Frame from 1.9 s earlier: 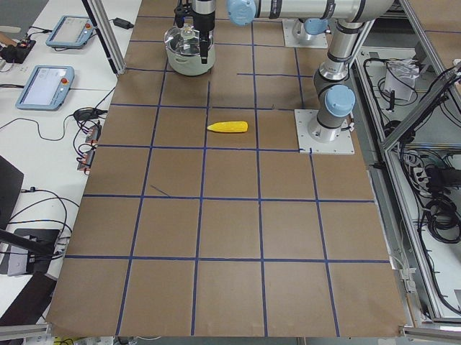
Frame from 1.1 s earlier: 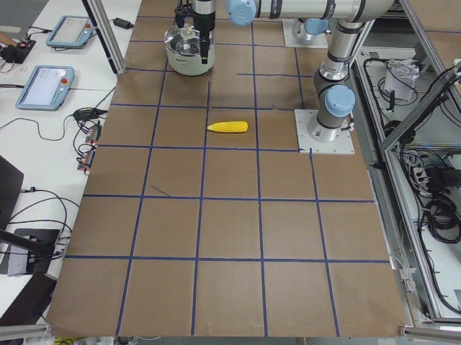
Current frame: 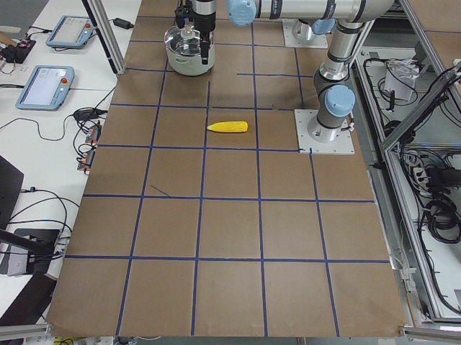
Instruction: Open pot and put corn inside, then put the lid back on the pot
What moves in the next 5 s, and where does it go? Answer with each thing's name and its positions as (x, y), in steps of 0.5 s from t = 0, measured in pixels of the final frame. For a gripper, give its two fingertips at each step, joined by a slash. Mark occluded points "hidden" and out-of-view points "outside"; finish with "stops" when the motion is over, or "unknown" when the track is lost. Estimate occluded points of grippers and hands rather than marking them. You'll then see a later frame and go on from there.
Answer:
glass pot lid: (189, 38) (189, 38) (189, 38) (189, 38) (189, 38) (189, 34) (190, 31) (190, 27) hidden hidden hidden
robot's left gripper: (205, 65)/(205, 51) (205, 65)/(205, 51) (205, 64)/(205, 50) (205, 64)/(205, 50) (205, 64)/(205, 50) (205, 64)/(205, 50) (205, 64)/(205, 50) (209, 66)/(209, 52) (216, 96)/(218, 81) (226, 126)/(227, 110) (230, 133)/(231, 118)
robot's right gripper: (191, 23)/(193, 12) (187, 31)/(190, 20) (185, 35)/(188, 25) (184, 38)/(187, 27) (184, 39)/(187, 29) (185, 38)/(187, 32) (185, 36)/(187, 30) (188, 27)/(190, 21) (196, 3)/outside outside outside

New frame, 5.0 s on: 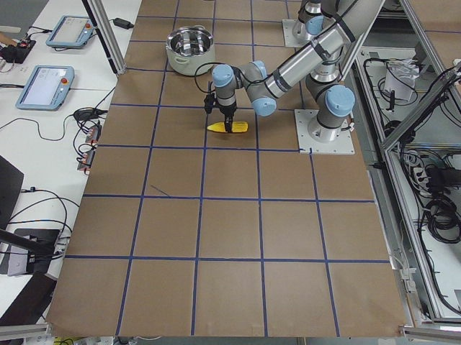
yellow corn cob: (228, 127) (228, 127) (227, 125) (214, 101) (200, 76) (185, 49) (183, 39) (184, 39) (186, 43) (187, 48) (188, 50)
robot's left gripper: (230, 133)/(231, 118) (231, 136)/(232, 121) (231, 133)/(231, 125) (221, 121)/(222, 117) (205, 86)/(205, 82) (188, 53)/(187, 49) (184, 41)/(184, 37) (186, 44)/(186, 40) (187, 47)/(187, 44) (187, 51)/(187, 42) (186, 46)/(186, 34)

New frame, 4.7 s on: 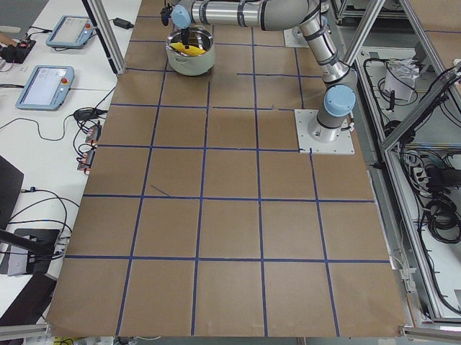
glass pot lid: hidden hidden hidden hidden (203, 21) (199, 27) (195, 34) (191, 37) stops
robot's left gripper: (187, 50)/(187, 37) (185, 45)/(185, 32) (183, 48)/(184, 34) (205, 53)/(206, 38) (216, 57)/(216, 43) (211, 56)/(211, 41) stops
robot's right gripper: outside outside outside (205, 3)/outside (200, 19)/(201, 14) (195, 29)/(195, 24) (193, 35)/(193, 29) (191, 37)/(191, 31) stops

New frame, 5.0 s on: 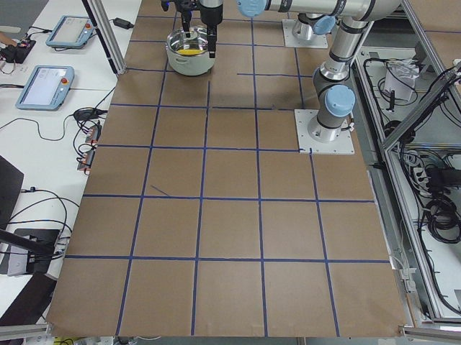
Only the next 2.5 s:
robot's right gripper: (188, 39)/(188, 33) (182, 31)/(183, 21) (188, 9)/outside outside outside outside

